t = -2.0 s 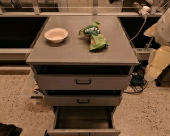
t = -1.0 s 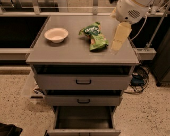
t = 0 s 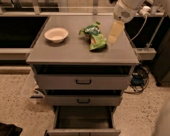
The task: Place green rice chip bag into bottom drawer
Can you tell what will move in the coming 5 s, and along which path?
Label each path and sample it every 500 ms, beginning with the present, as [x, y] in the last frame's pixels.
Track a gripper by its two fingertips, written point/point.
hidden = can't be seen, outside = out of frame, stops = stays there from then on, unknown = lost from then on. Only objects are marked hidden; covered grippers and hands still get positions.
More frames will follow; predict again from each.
green rice chip bag: [94, 36] [94, 36] [94, 36] [95, 36] [95, 35] [96, 34] [96, 34] [96, 34] [104, 29] [116, 23] [122, 20]
robot gripper with yellow fingers: [109, 45]/[109, 40] [107, 43]/[107, 38] [102, 44]/[101, 38] [98, 44]/[97, 38] [97, 44]/[96, 38] [97, 43]/[97, 39] [97, 43]/[97, 40] [97, 43]/[97, 40] [103, 39]/[103, 37] [113, 33]/[113, 31] [117, 31]/[118, 29]

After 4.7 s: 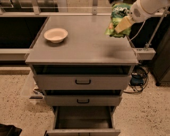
green rice chip bag: [120, 20] [121, 20] [122, 28] [122, 40] [123, 57] [121, 76] [112, 99] [102, 116] [96, 122] [96, 121] [96, 119]
robot gripper with yellow fingers: [116, 31]/[117, 29] [117, 31]/[118, 29] [117, 37]/[118, 35] [118, 48]/[119, 46] [120, 63]/[121, 62] [118, 79]/[119, 80] [110, 100]/[111, 102] [101, 116]/[102, 118] [96, 122]/[97, 124] [96, 121]/[98, 123] [97, 117]/[98, 120]

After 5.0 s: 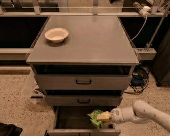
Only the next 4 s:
robot gripper with yellow fingers: [97, 117]/[98, 120] [94, 116]/[96, 119] [94, 115]/[95, 117] [95, 115]/[97, 118] [97, 116]/[98, 119] [97, 116]/[98, 120] [97, 116]/[98, 120] [96, 113]/[100, 122] [95, 109]/[103, 127]

